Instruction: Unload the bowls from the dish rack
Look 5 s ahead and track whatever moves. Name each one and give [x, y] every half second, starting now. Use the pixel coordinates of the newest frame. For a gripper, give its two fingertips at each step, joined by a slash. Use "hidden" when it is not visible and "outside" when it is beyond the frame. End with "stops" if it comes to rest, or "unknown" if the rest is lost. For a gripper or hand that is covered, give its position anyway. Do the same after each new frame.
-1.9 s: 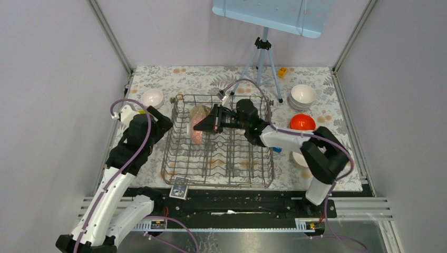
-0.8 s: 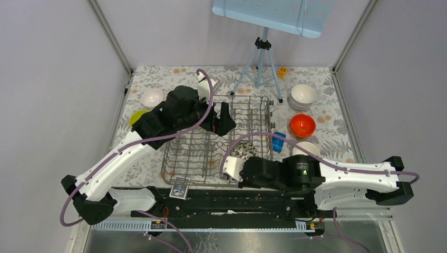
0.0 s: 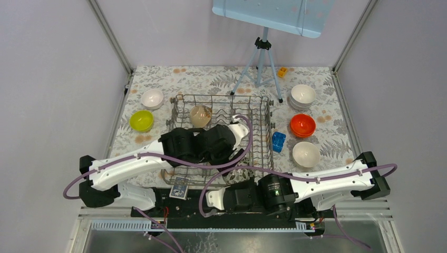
patterned bowl with pink outside: [239, 174] [239, 173] [239, 172] [236, 170] [227, 159] [219, 148] [214, 141] [212, 140] [212, 140] [209, 140] [188, 135]
robot's left gripper: [219, 150]/[233, 166] [222, 154]/[231, 164] [229, 162]/[229, 162] [226, 163]/[226, 164] [217, 154]/[217, 155] [204, 142]/[204, 142] [202, 143]/[202, 143] [202, 143]/[202, 143] [202, 143]/[202, 143] [201, 143]/[201, 143] [170, 137]/[170, 137]
robot's right gripper: [241, 186]/[241, 186] [241, 186]/[241, 186] [240, 186]/[240, 186] [241, 191]/[239, 178] [229, 194]/[233, 167] [223, 136]/[244, 123] [226, 130]/[243, 129] [222, 133]/[231, 132] [224, 136]/[229, 134] [218, 138]/[233, 134] [229, 136]/[247, 130]

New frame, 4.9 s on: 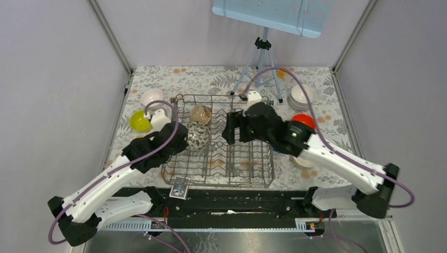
patterned bowl with pink outside: [196, 137] [163, 130] [148, 130] [139, 137] [138, 147] stops
robot's left gripper: [183, 140]/[183, 140] [150, 139]/[150, 139] [132, 136]/[132, 136] [132, 154]/[132, 154] [134, 164]/[134, 164] [134, 165]/[134, 165] [134, 164]/[134, 164] [133, 171]/[134, 151] [125, 139]/[133, 119] [160, 118]/[180, 110] [171, 118]/[189, 113]
robot's right gripper: [223, 134]/[241, 129] [234, 150]/[250, 144] [241, 158]/[255, 153] [242, 162]/[256, 156] [244, 165]/[257, 160] [245, 166]/[258, 161] [246, 167]/[259, 162] [247, 167]/[261, 162] [249, 156]/[266, 150] [240, 147]/[259, 141] [221, 118]/[238, 117]

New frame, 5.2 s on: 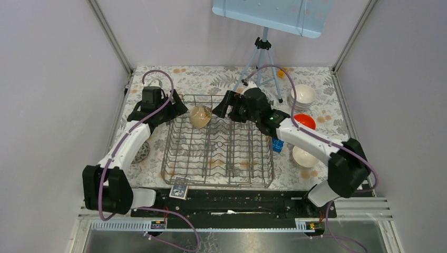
robot's left gripper: [172, 116]/[187, 108] [180, 118]/[192, 110] [182, 120]/[193, 112] [182, 120]/[193, 113] [182, 120]/[193, 113] [182, 119]/[193, 112] [182, 118]/[192, 111] [181, 118]/[191, 110] [178, 118]/[188, 111] [175, 119]/[186, 111] [171, 117]/[184, 106]
robot's right gripper: [213, 111]/[228, 114] [209, 108]/[221, 115] [205, 107]/[216, 115] [203, 108]/[214, 115] [204, 109]/[211, 114] [203, 109]/[208, 114] [200, 112]/[204, 115] [197, 110]/[199, 113] [195, 110]/[195, 111] [192, 109]/[192, 110] [191, 108]/[191, 109]

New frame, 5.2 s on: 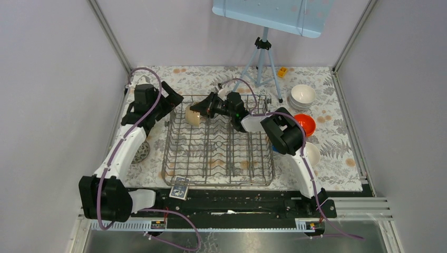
tan bowl with white inside: [193, 115] [199, 107] [230, 128] [253, 147] [250, 164] [244, 181] [241, 193] [240, 198] stops
robot's left gripper: [168, 109]/[182, 97] [159, 107]/[173, 94] [165, 108]/[177, 96] [198, 117]/[215, 115] [209, 140]/[229, 146] [215, 150]/[233, 164] [222, 161]/[235, 178] [226, 169]/[237, 184] [228, 176]/[235, 188] [229, 184]/[232, 188] [231, 185]/[232, 187]
robot's right gripper: [190, 108]/[190, 109] [194, 104]/[194, 104] [218, 141]/[218, 140] [245, 161]/[246, 159] [241, 182]/[242, 180] [248, 197]/[247, 196] [247, 204]/[246, 203] stops

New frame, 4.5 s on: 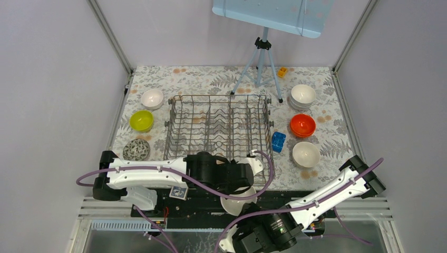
tan bowl with white inside: [238, 199] [239, 199] [242, 193] [230, 145] [210, 129] [207, 134] [205, 138] [207, 139] [209, 140] [213, 143] [218, 147]
robot's left gripper: [230, 184]/[232, 188] [231, 185]/[232, 187] [234, 180]/[236, 182] [220, 141]/[223, 142] [200, 131]/[203, 131] [197, 141]/[199, 140] [194, 147]/[196, 145] [196, 148]/[198, 147] [199, 150]/[201, 148] [201, 150]/[204, 149] [201, 148]/[206, 146]
robot's right gripper: [246, 206]/[244, 205] [246, 207]/[244, 205] [244, 215]/[233, 194] [226, 216]/[223, 192] [216, 143]/[237, 127] [223, 128]/[236, 126] [218, 134]/[227, 132] [218, 135]/[228, 133] [219, 138]/[225, 137] [224, 136]/[224, 136] [233, 142]/[233, 142]

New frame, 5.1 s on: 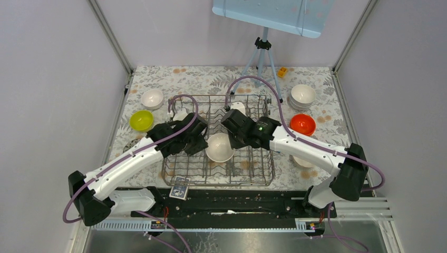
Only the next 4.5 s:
tan bowl with white inside: [219, 147] [220, 146] [222, 146] [224, 147] [226, 147] [242, 147] [281, 135] [301, 136] [301, 145] [302, 148]
robot's left gripper: [201, 148]/[206, 145] [207, 150]/[209, 149] [210, 150]/[210, 150] [209, 150]/[209, 150] [212, 149]/[214, 149] [210, 149]/[229, 143] [203, 140]/[222, 132] [199, 150]/[217, 143] [199, 156]/[217, 148] [200, 157]/[218, 150]
robot's right gripper: [233, 142]/[233, 142] [234, 141]/[234, 141] [235, 141]/[235, 141] [234, 141]/[235, 141] [239, 140]/[239, 140] [254, 141]/[254, 141] [292, 124]/[292, 124] [316, 142]/[316, 142] [314, 155]/[314, 155] [315, 158]/[315, 158]

